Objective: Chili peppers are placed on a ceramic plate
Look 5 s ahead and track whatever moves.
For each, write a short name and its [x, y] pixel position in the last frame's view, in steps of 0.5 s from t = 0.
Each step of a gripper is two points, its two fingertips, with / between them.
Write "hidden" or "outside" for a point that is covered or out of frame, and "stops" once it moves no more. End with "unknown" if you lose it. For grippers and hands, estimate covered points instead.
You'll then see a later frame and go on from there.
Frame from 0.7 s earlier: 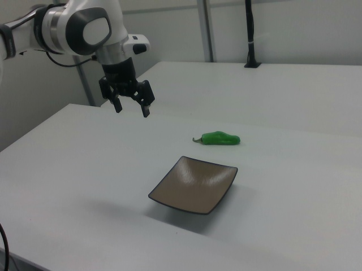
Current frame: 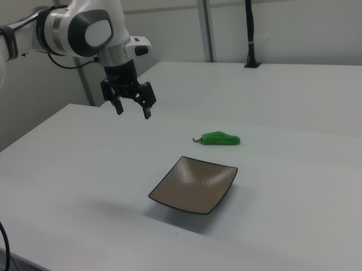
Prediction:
green chili pepper: [219, 139] [219, 139] [219, 139] [219, 139] [219, 139] [219, 140] [219, 140] [219, 141] [219, 141] [218, 126] [216, 108]
gripper: [148, 118]/[123, 114] [161, 121]/[145, 111] [184, 120]/[183, 102] [205, 126]/[207, 106] [218, 141]/[221, 120] [220, 148]/[222, 127] [221, 150]/[222, 130] [221, 147]/[222, 133] [222, 145]/[222, 135] [223, 128]/[223, 118] [221, 112]/[220, 101]

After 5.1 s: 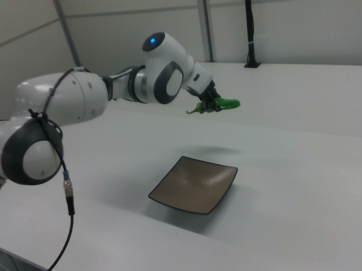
green chili pepper: [216, 105] [193, 108] [170, 112] [172, 127] [178, 144] [185, 161] [192, 178] [191, 182] [191, 186] [192, 189] [193, 191]
gripper: [219, 110]/[218, 99] [198, 106]/[194, 97] [179, 113]/[170, 107] [180, 127]/[168, 124] [187, 152]/[175, 148] [197, 171]/[184, 167] [202, 178]/[190, 174] [202, 182]/[190, 178] [200, 185]/[188, 181] [205, 185]/[183, 177] [205, 170]/[180, 161]

